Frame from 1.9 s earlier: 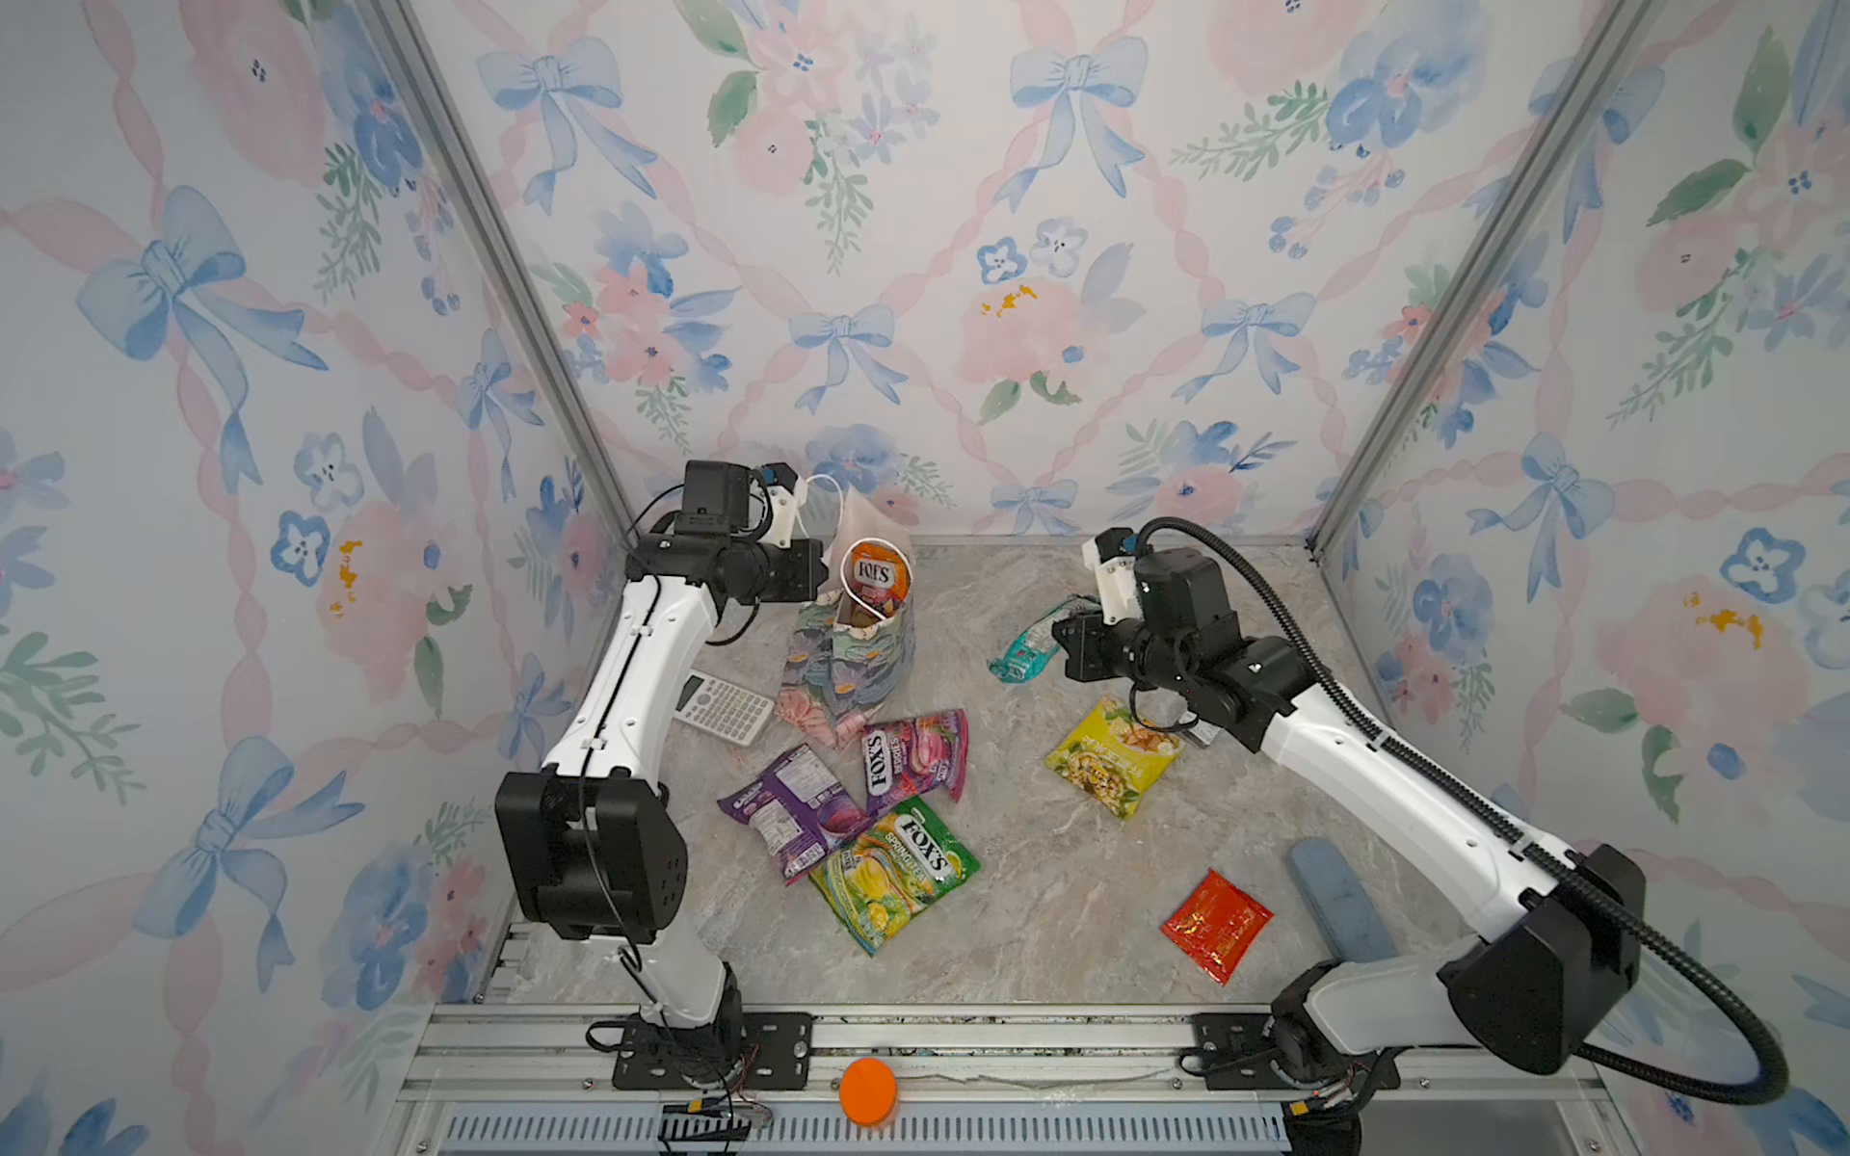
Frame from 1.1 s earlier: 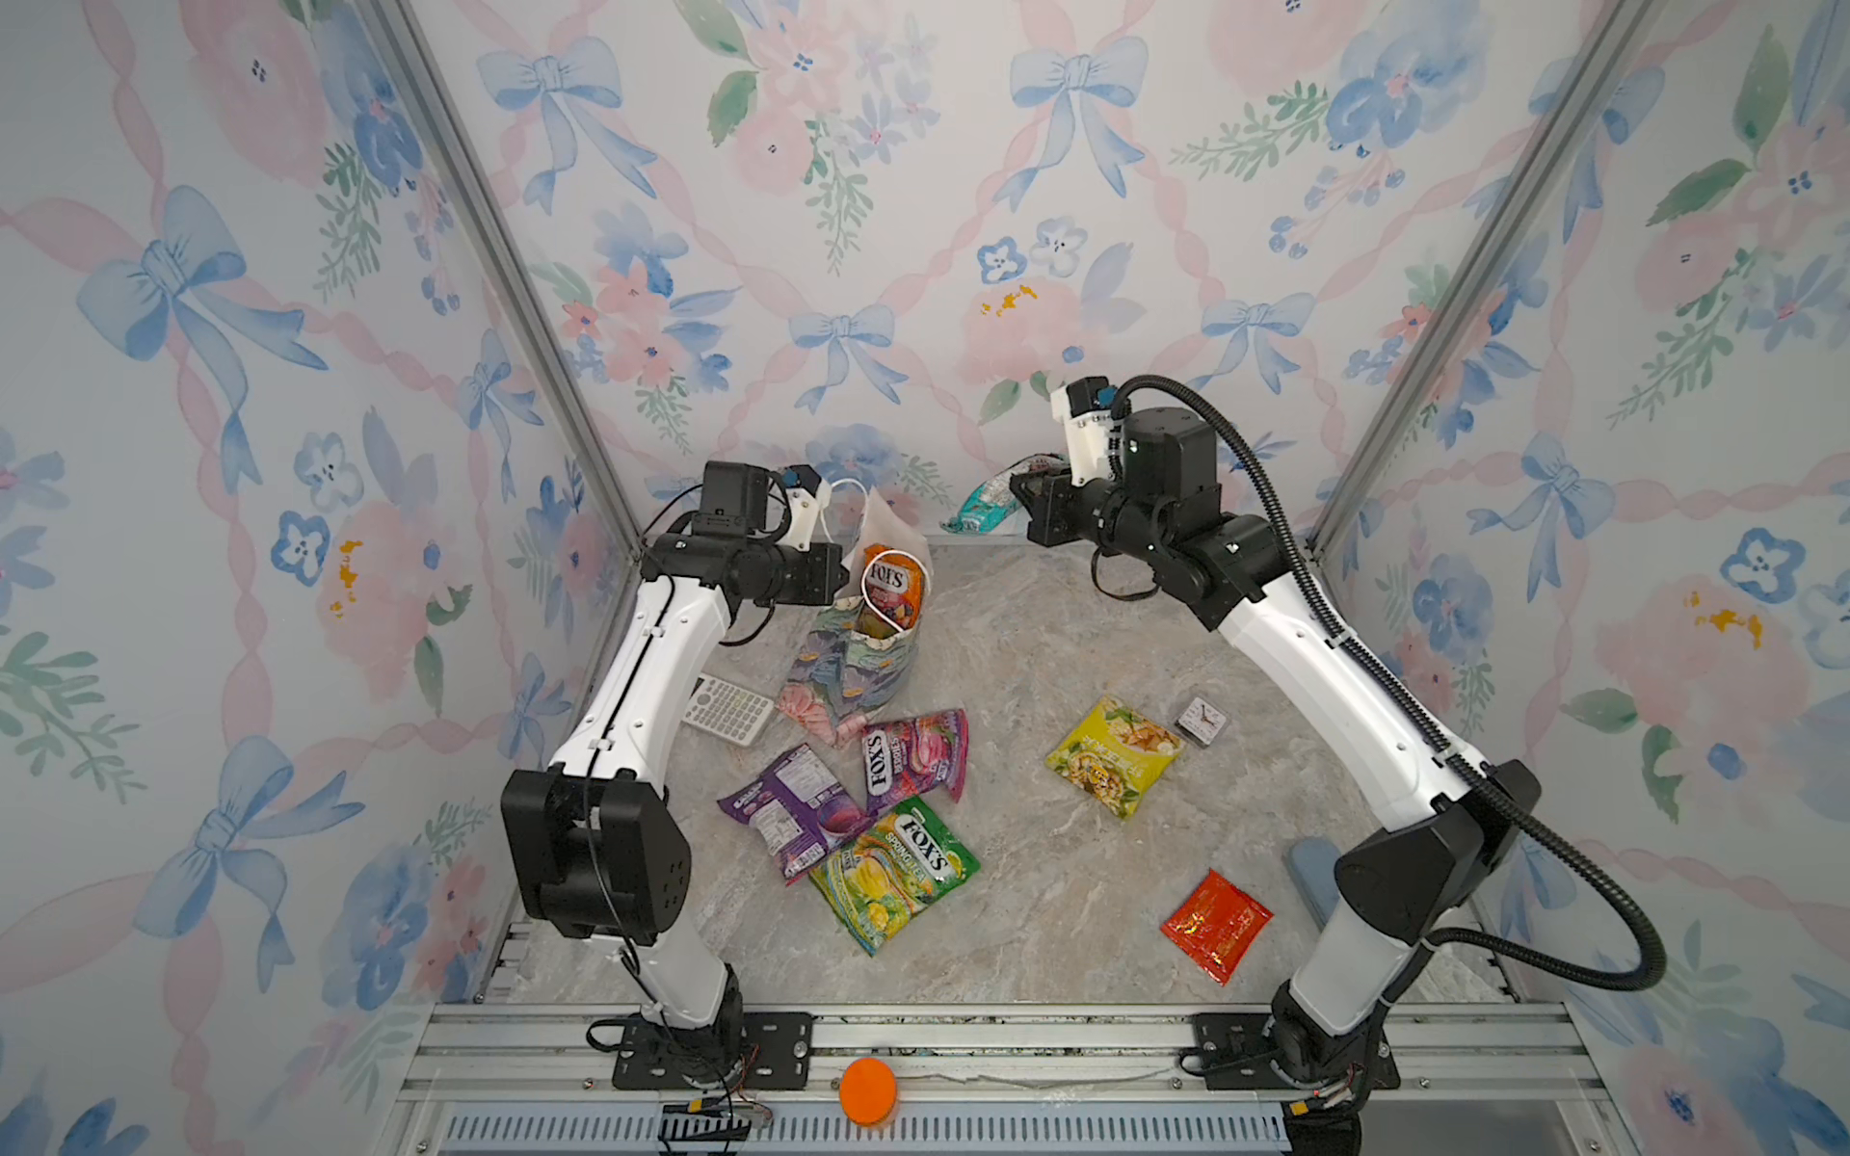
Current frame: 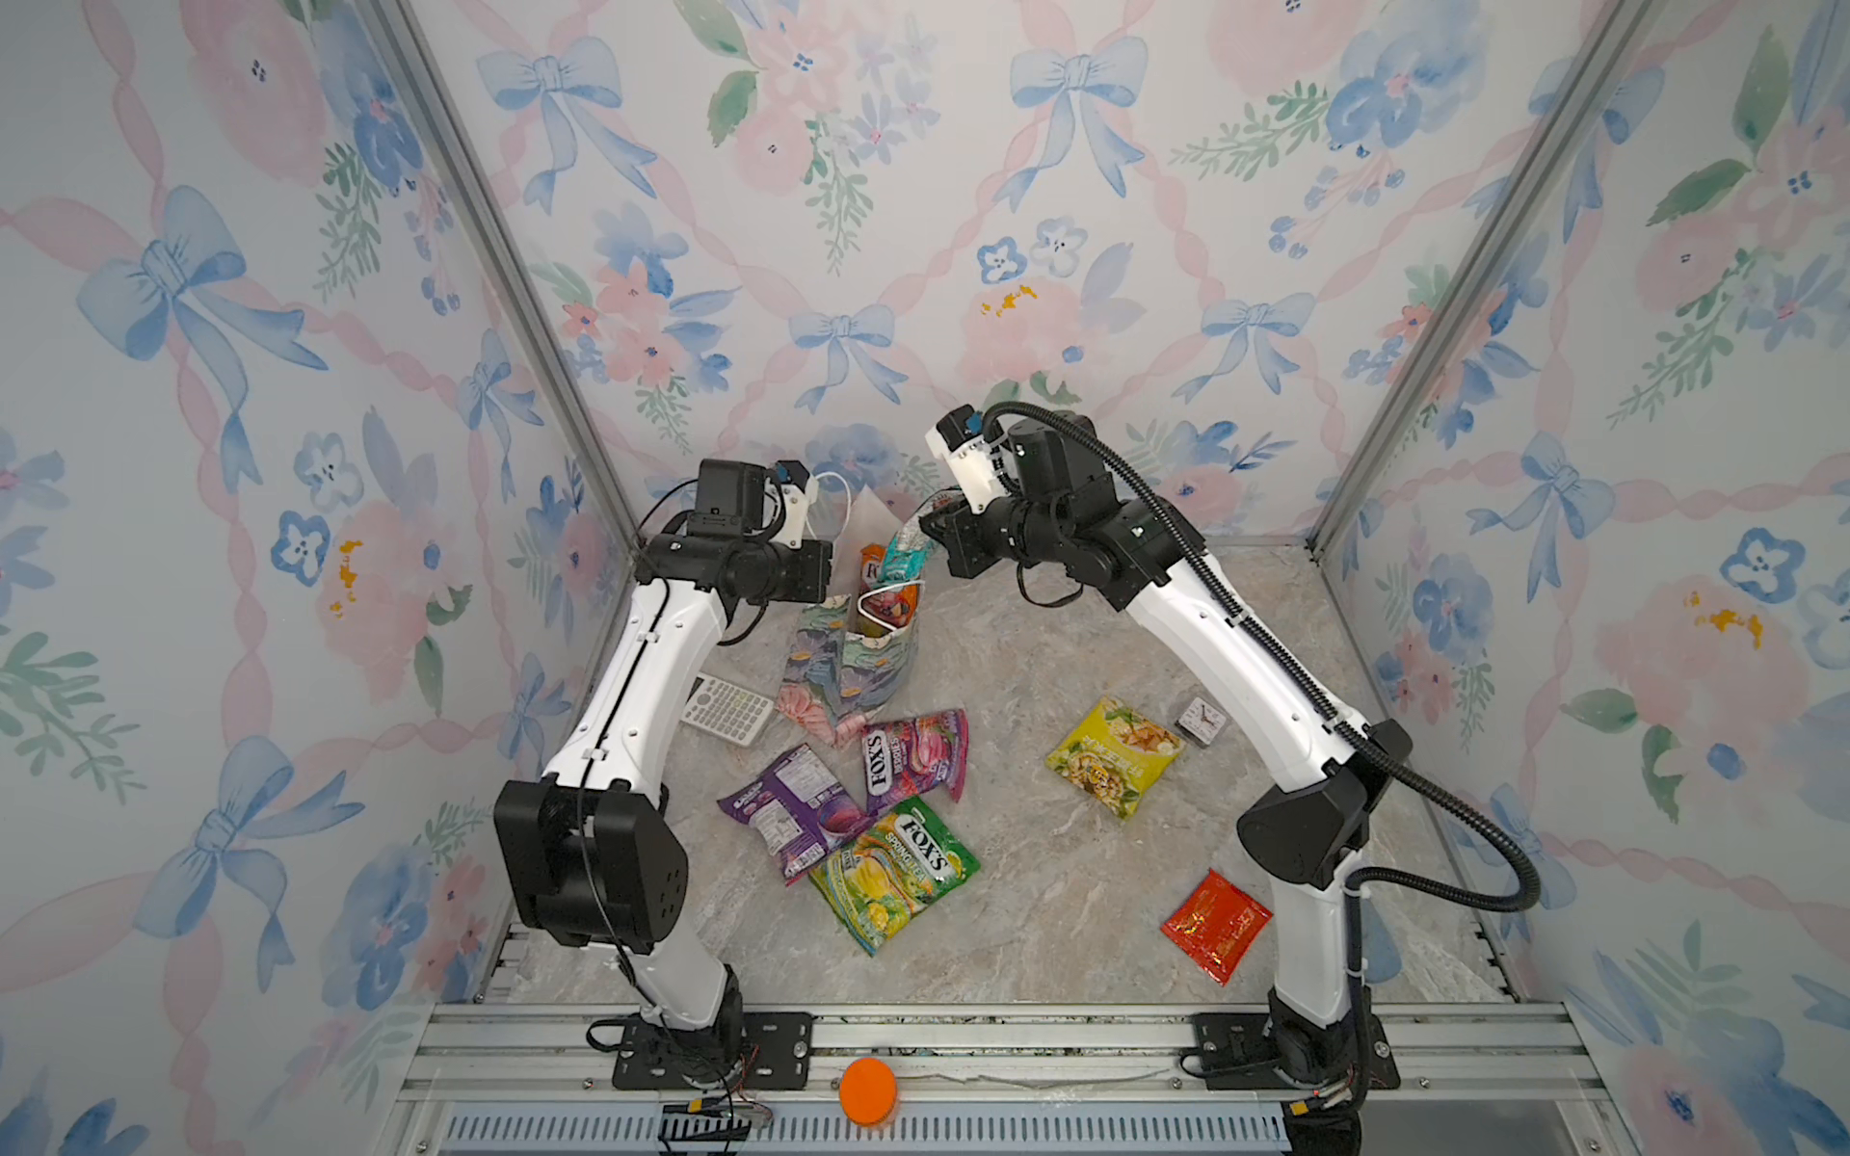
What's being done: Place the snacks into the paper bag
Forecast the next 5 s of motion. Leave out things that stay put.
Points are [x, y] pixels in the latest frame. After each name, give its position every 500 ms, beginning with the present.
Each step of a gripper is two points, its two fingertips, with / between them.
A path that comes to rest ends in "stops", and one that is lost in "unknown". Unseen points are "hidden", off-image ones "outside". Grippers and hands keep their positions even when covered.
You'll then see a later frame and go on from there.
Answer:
teal snack packet: [902, 555] [877, 571] [862, 588] [852, 601] [847, 604] [847, 601] hidden hidden hidden hidden hidden
robot's right gripper: [922, 524]/[923, 523] [895, 529]/[896, 528] [864, 554]/[865, 553] [844, 571]/[845, 570] [847, 576]/[849, 575] [847, 560]/[848, 559] [843, 555]/[852, 550] [851, 541]/[906, 514] [994, 568]/[1058, 557] [1072, 712]/[1135, 719] [1100, 776]/[1163, 796]

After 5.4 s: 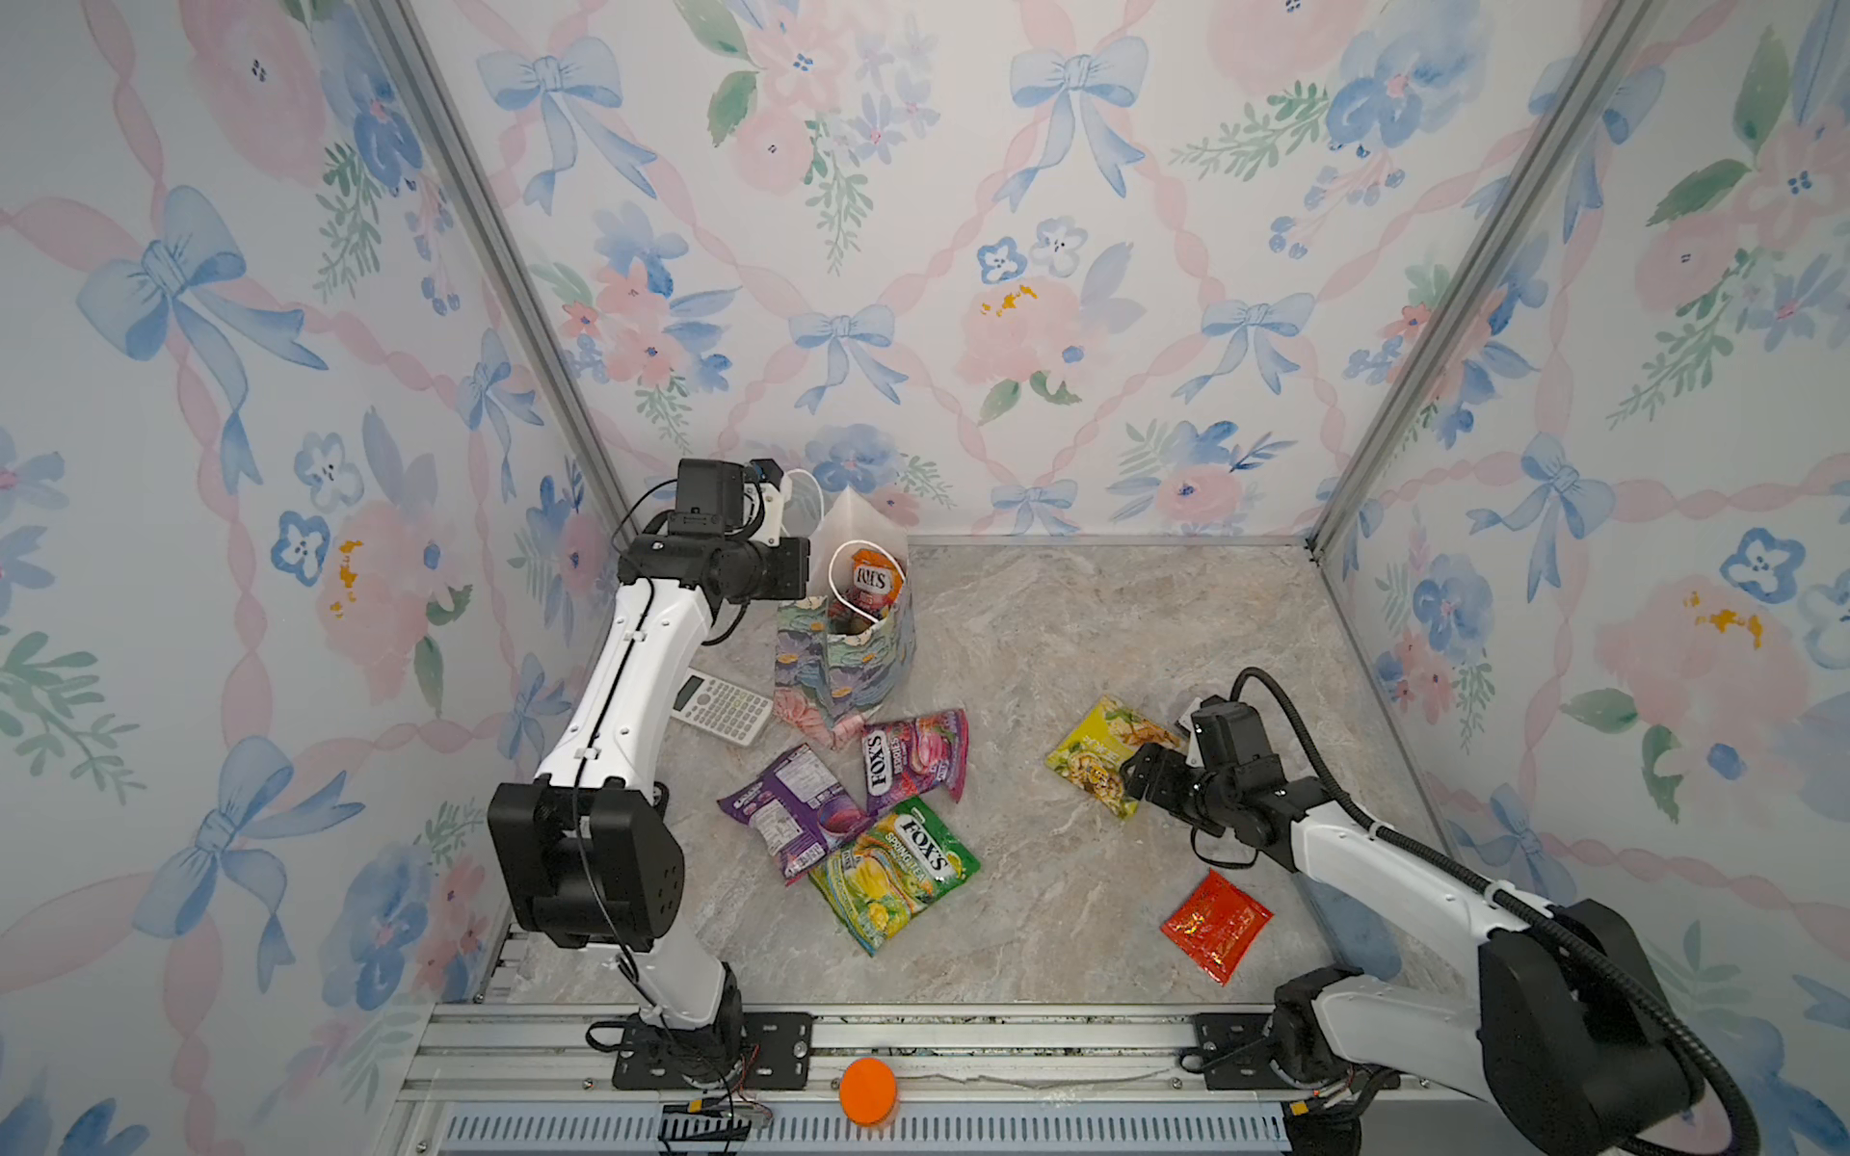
yellow snack packet: [1113, 754] [1113, 754] [1100, 751] [1095, 751] [1093, 751] [1093, 731] [1084, 711] [1044, 621] [1000, 522] [955, 473] [890, 465]
robot's right gripper: [1124, 770]/[1175, 795] [1123, 769]/[1163, 791] [1121, 760]/[1146, 776] [1127, 768]/[1133, 772] [1127, 764]/[1128, 765] [1117, 734]/[1118, 734] [1105, 714]/[1106, 715] [1068, 627]/[1069, 627] [1027, 528]/[1028, 528] [979, 477]/[980, 478] [914, 474]/[915, 474]

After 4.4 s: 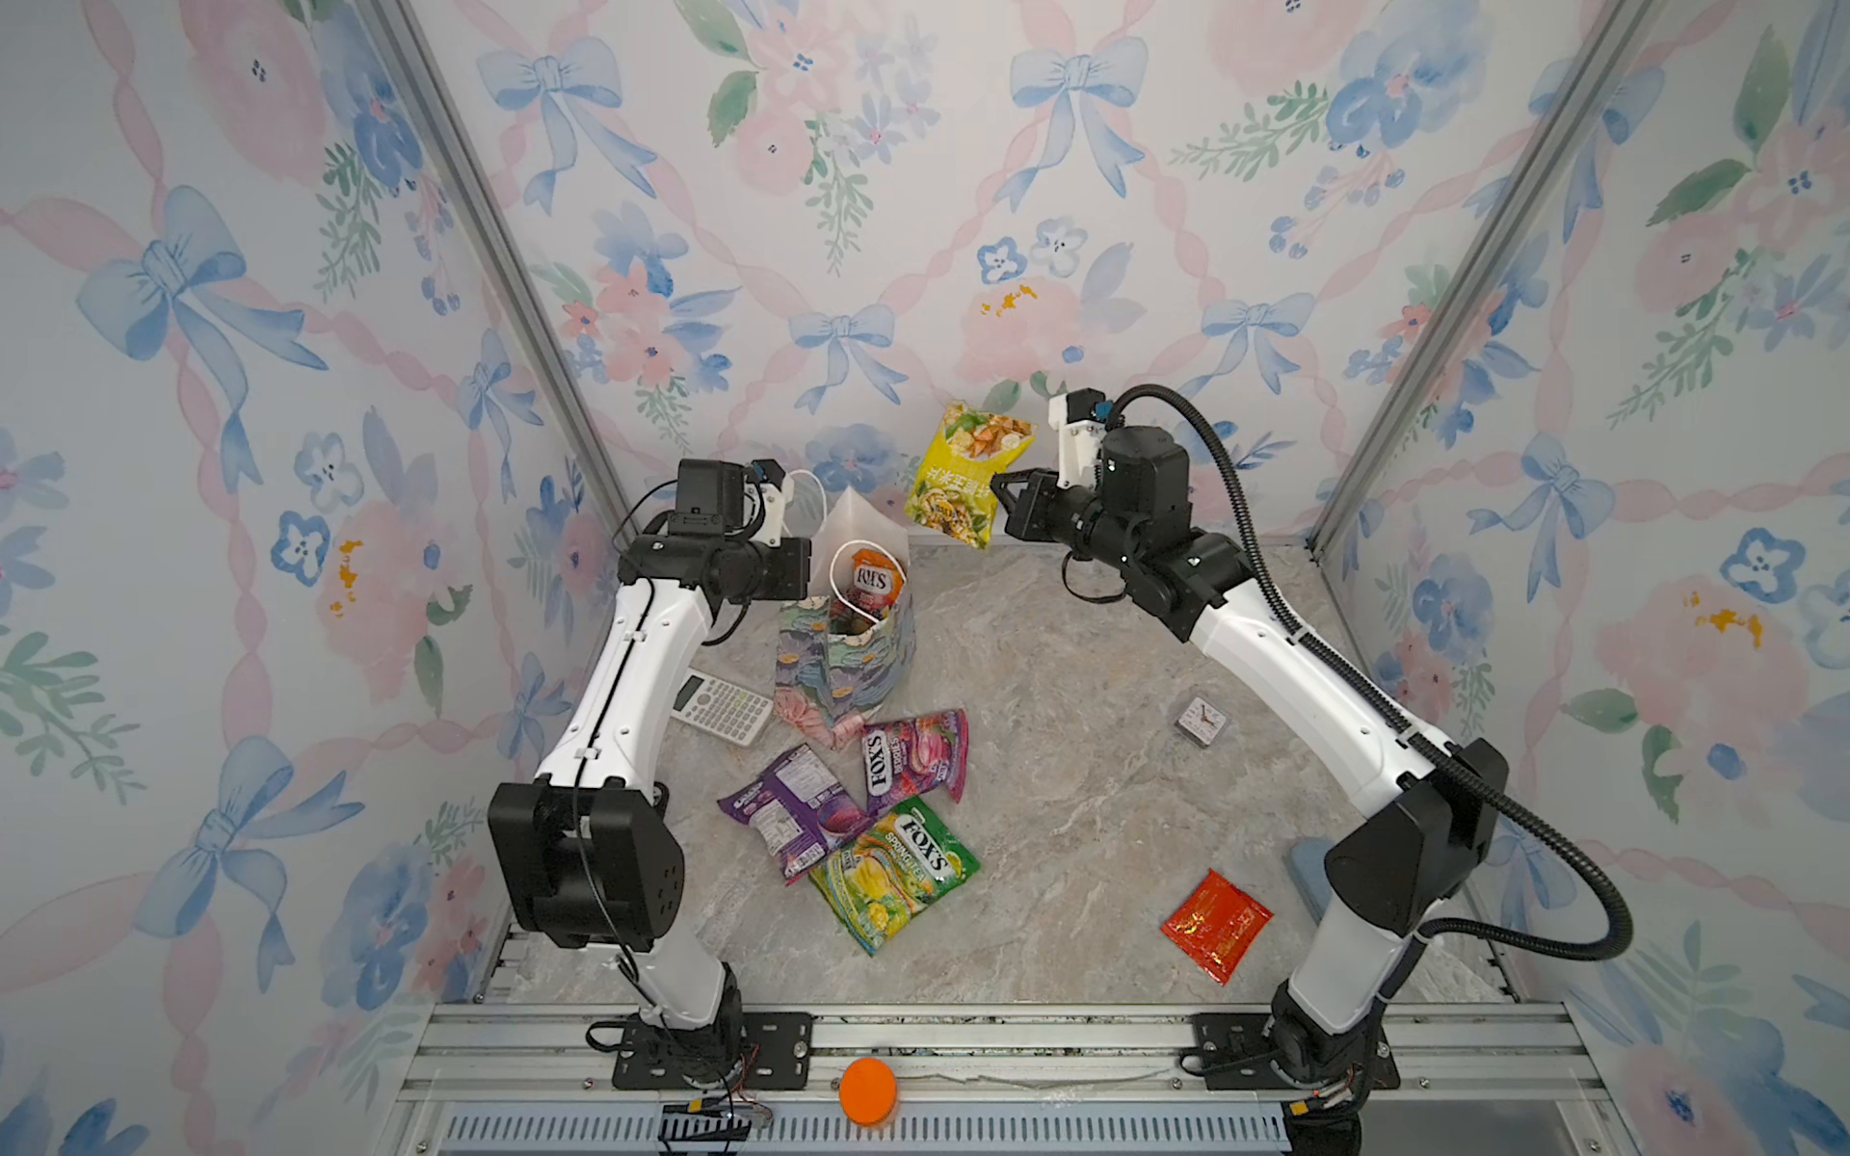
yellow snack packet: [968, 474] [903, 467] [883, 498] [882, 508] [868, 499] [867, 520] [869, 549] [858, 551] [853, 564] [853, 591] [856, 601]
robot's right gripper: [993, 482]/[994, 482] [929, 471]/[931, 471] [901, 501]/[902, 501] [907, 513]/[909, 513] [883, 494]/[884, 494] [885, 540]/[887, 540] [893, 548]/[894, 547] [868, 549]/[870, 549] [862, 561]/[863, 561] [856, 584]/[875, 582] [862, 547]/[920, 543]

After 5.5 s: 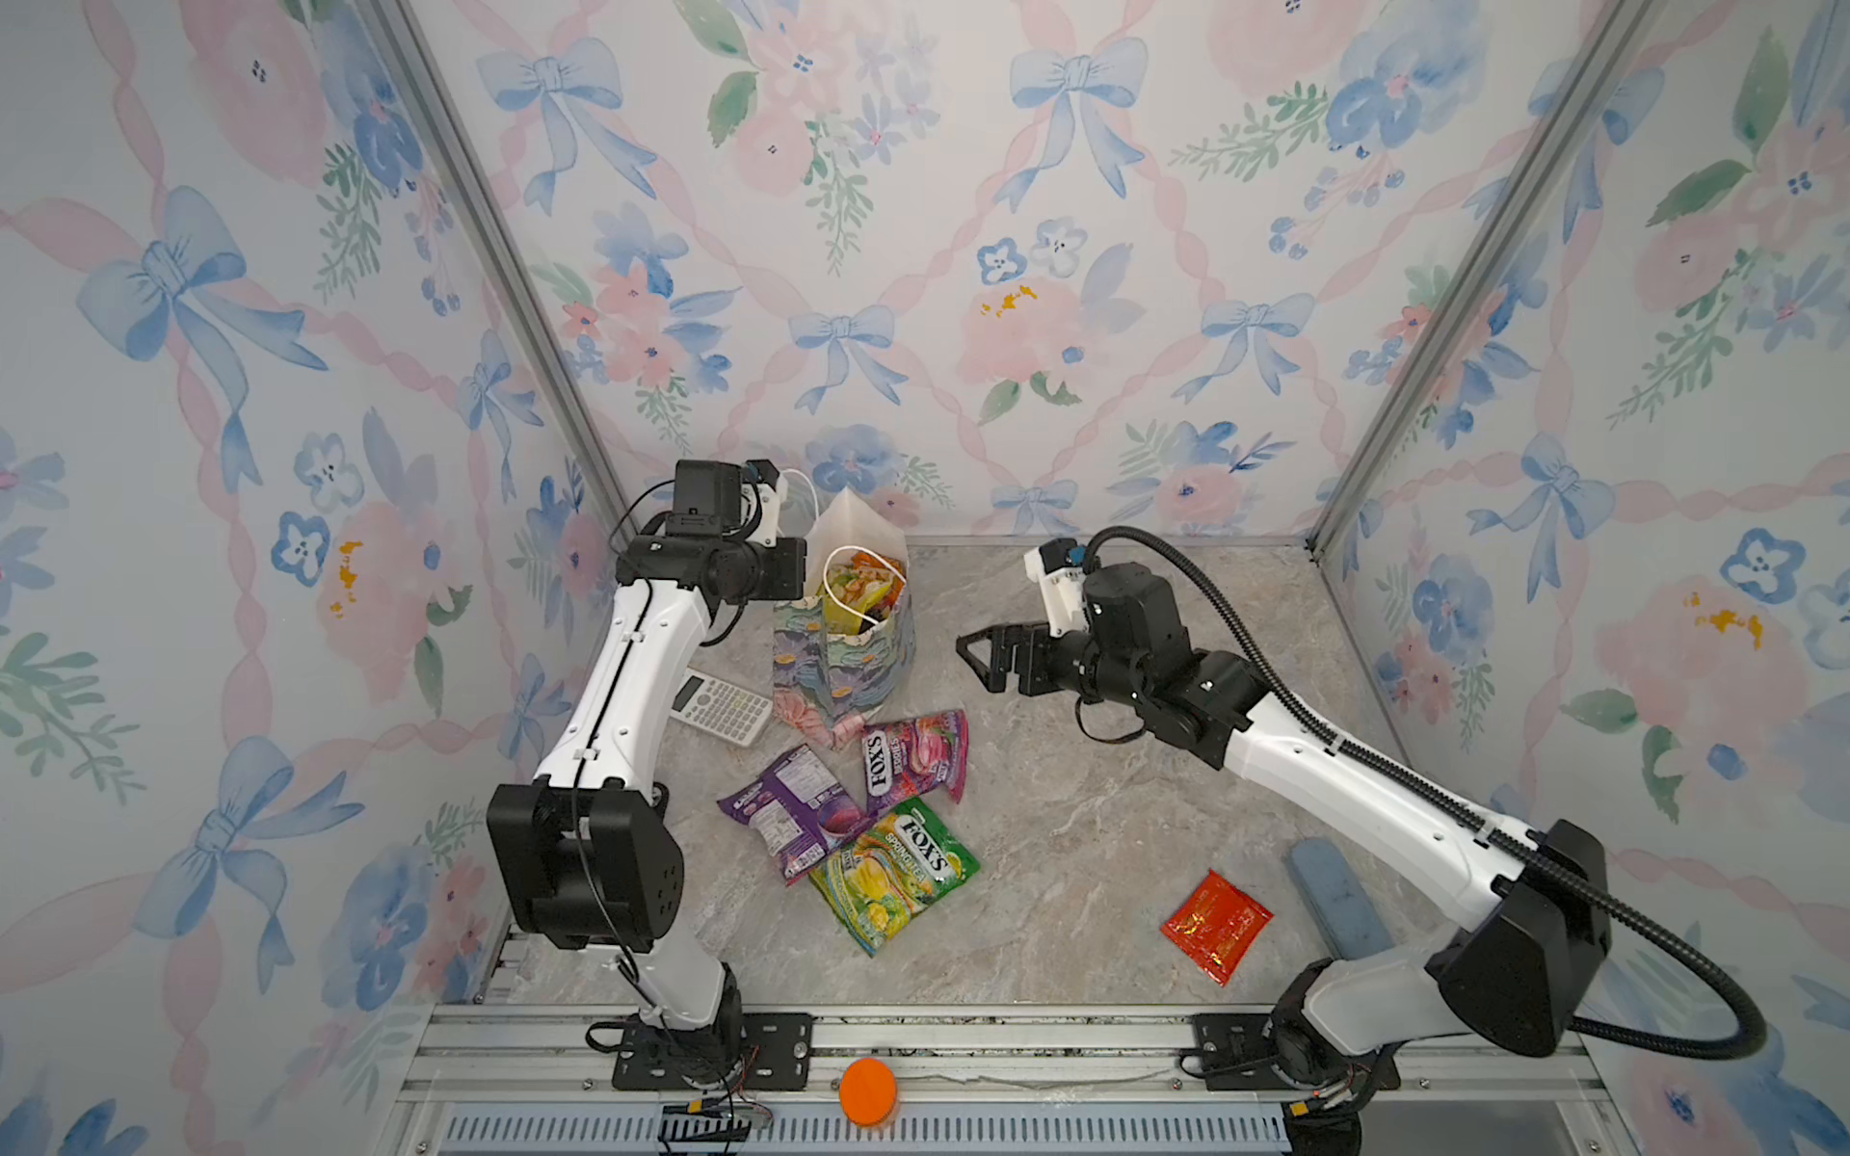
green Fox's candy bag: [893, 873] [893, 873] [893, 873] [893, 873] [893, 873] [890, 873] [911, 861] [974, 798] [1029, 737] [1029, 650] [990, 568]
robot's right gripper: [960, 642]/[1019, 635] [1006, 850]/[1067, 843] [985, 872]/[1025, 869] [952, 864]/[985, 862] [941, 861]/[965, 860] [950, 863]/[952, 862] [972, 843]/[973, 843] [1008, 793]/[1009, 793] [1033, 737]/[1035, 737] [1035, 646]/[1036, 646] [987, 553]/[989, 552]

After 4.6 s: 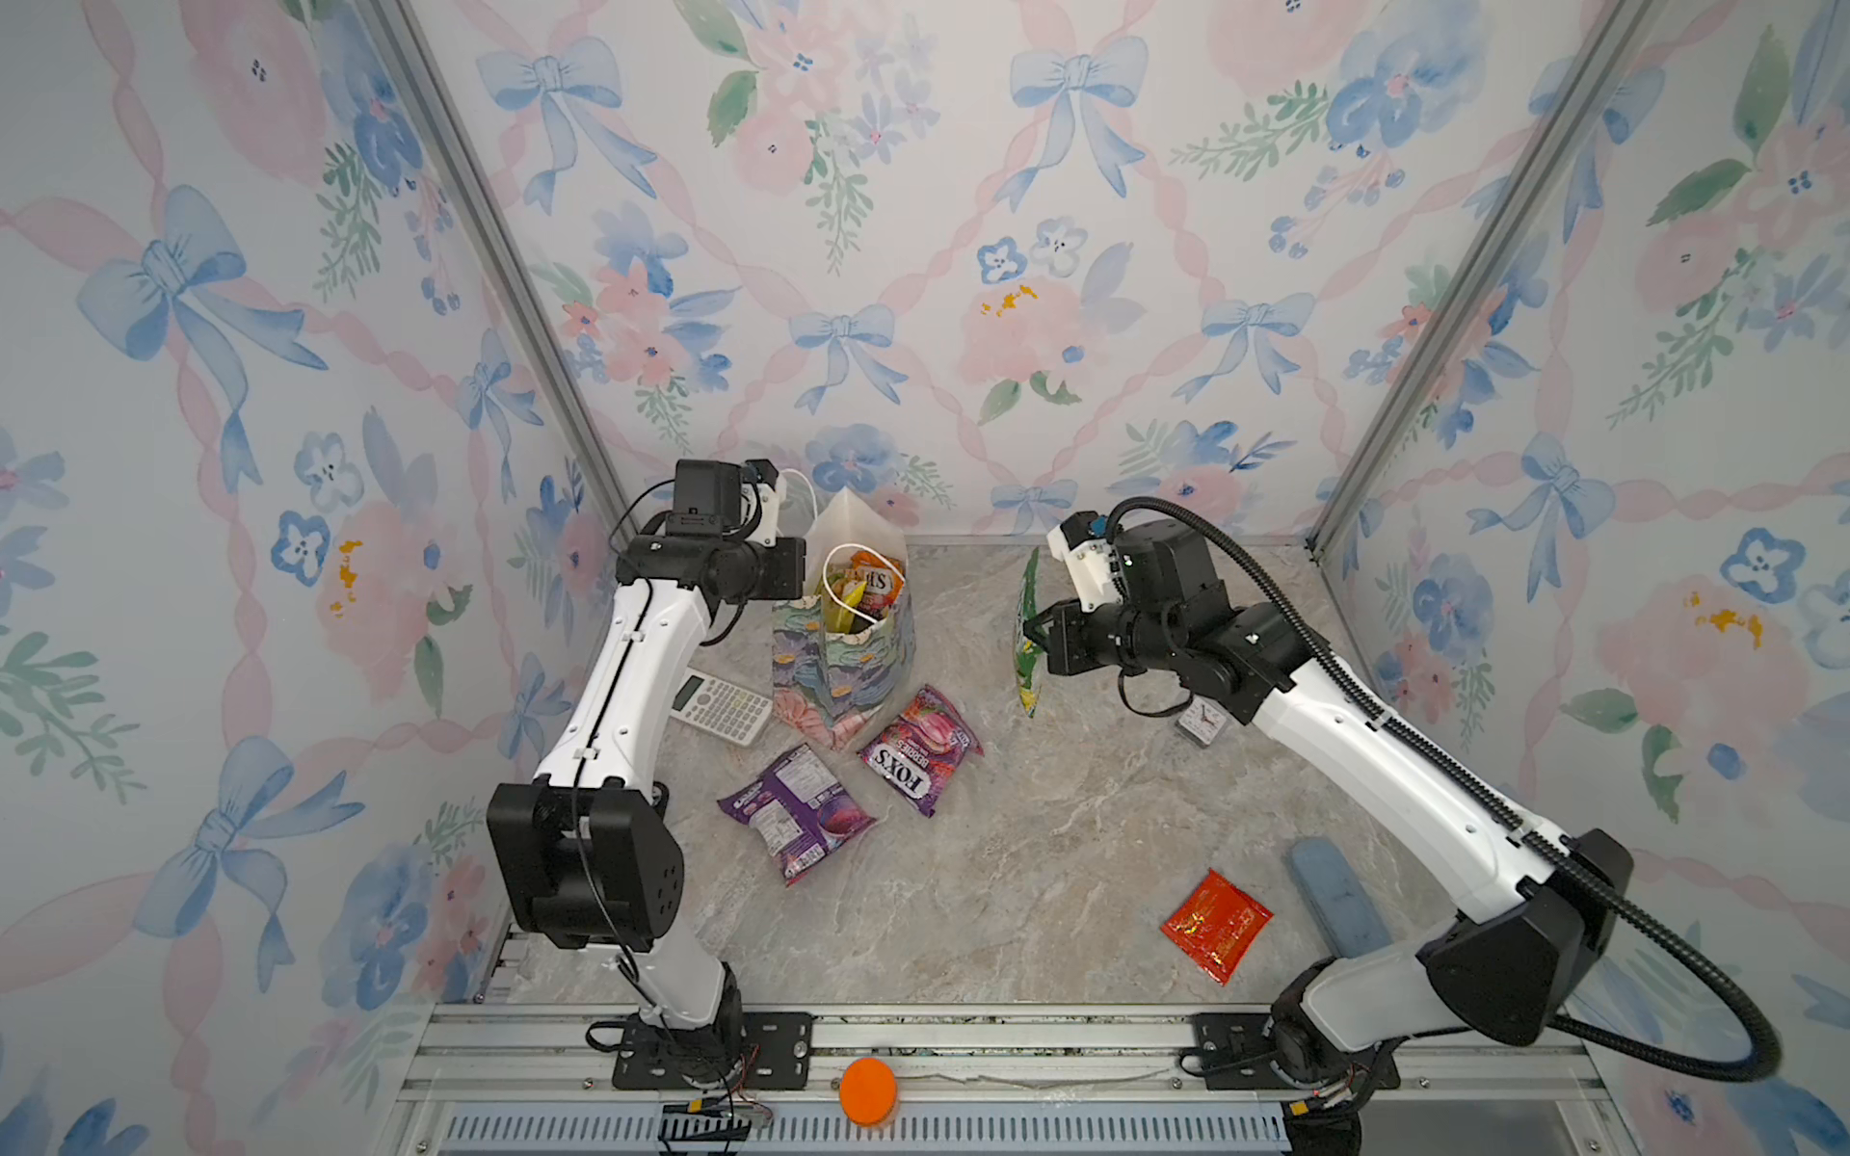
green Fox's candy bag: [1029, 633] [980, 552] [931, 491] [898, 480] [859, 496] [840, 534] [840, 559] [844, 569] [843, 587] [834, 616] [832, 621]
robot's right gripper: [1028, 627]/[1029, 627] [977, 536]/[978, 536] [933, 479]/[934, 479] [897, 464]/[898, 464] [839, 468]/[840, 467] [830, 517]/[831, 517] [825, 537]/[825, 536] [826, 556]/[826, 555] [859, 546]/[883, 536] [862, 535]/[903, 519] [907, 590]/[958, 570]

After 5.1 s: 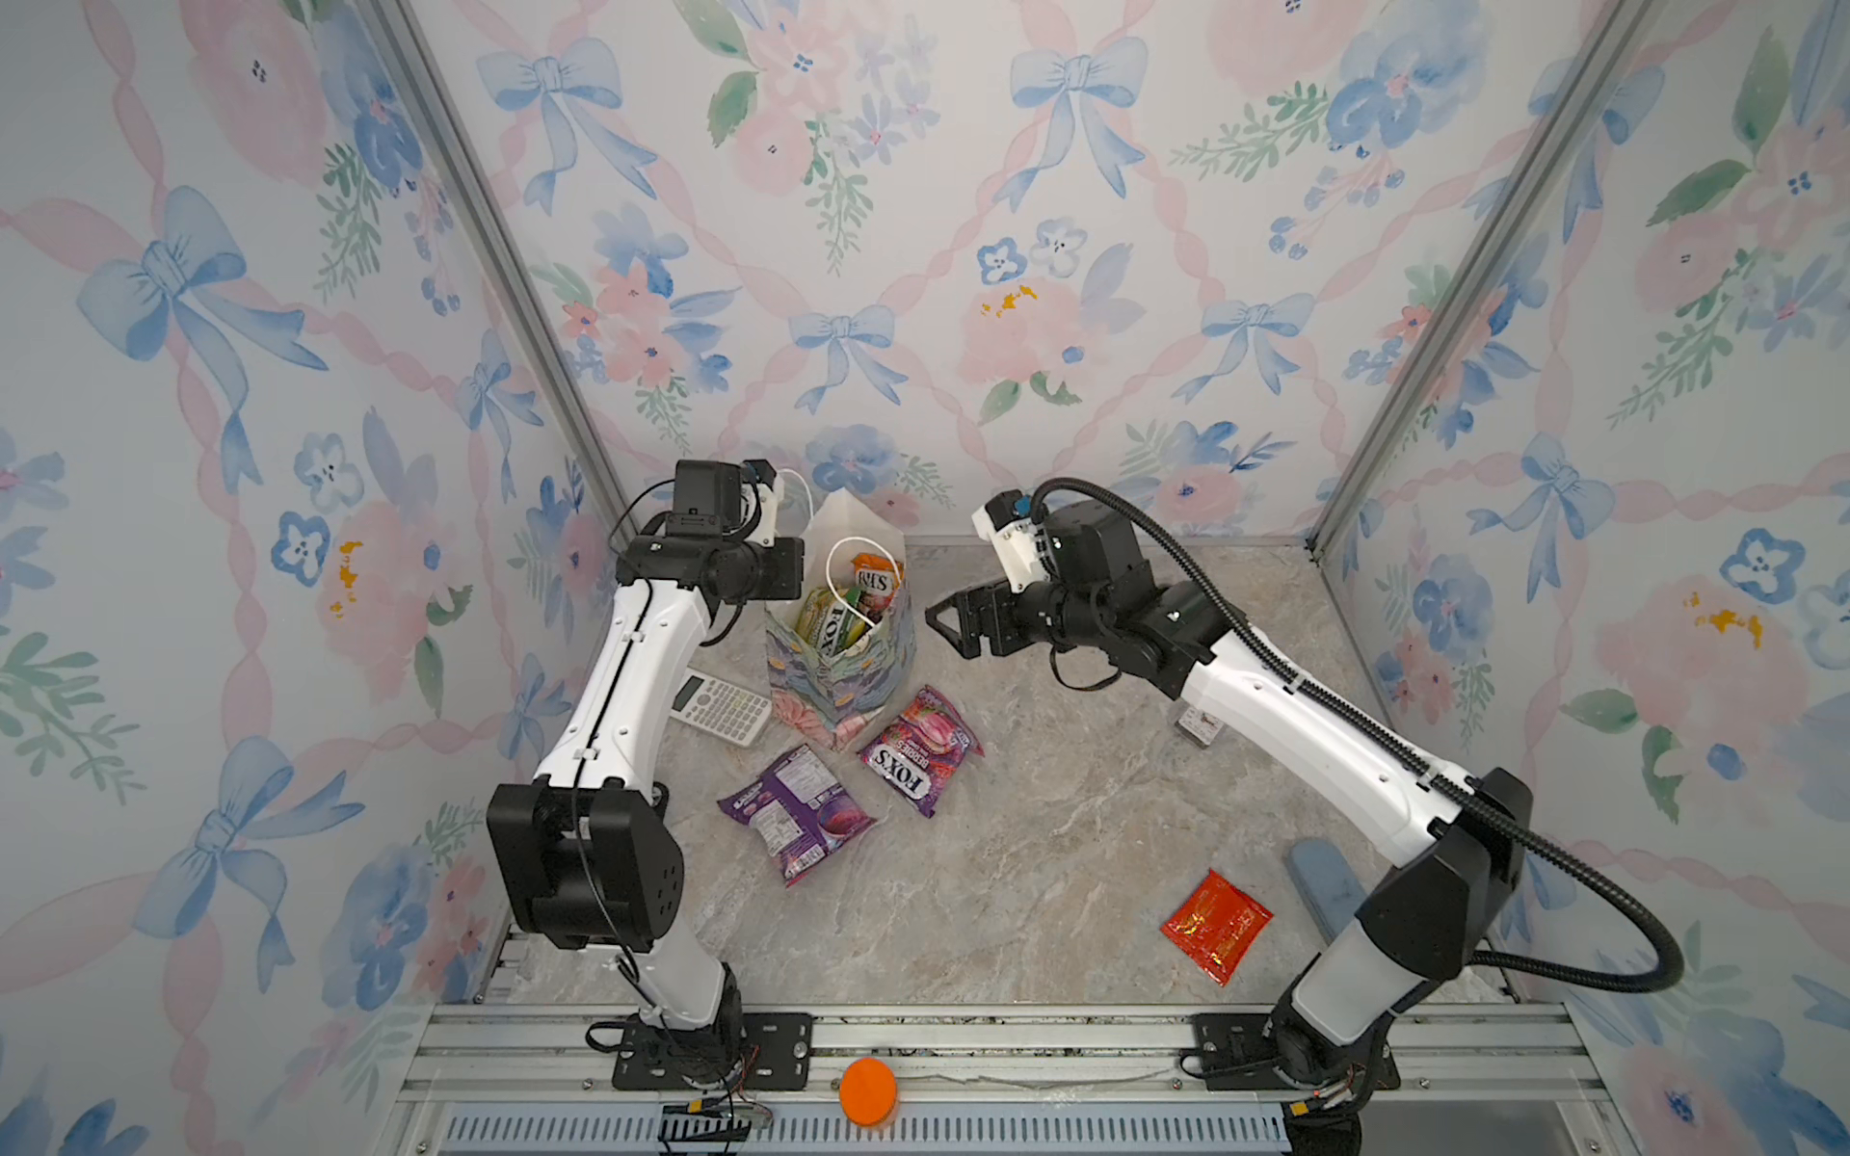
pink Fox's candy bag: [919, 749] [919, 749] [919, 749] [919, 749] [919, 749] [922, 746] [951, 743] [977, 656] [983, 543] [945, 486] [873, 493]
robot's right gripper: [927, 616]/[982, 596] [968, 748]/[1021, 749] [951, 757]/[987, 768] [937, 763]/[966, 775] [939, 760]/[950, 765] [943, 755]/[945, 756] [964, 732]/[965, 732] [991, 646]/[991, 647] [995, 537]/[996, 537] [953, 474]/[954, 474] [874, 465]/[875, 464]

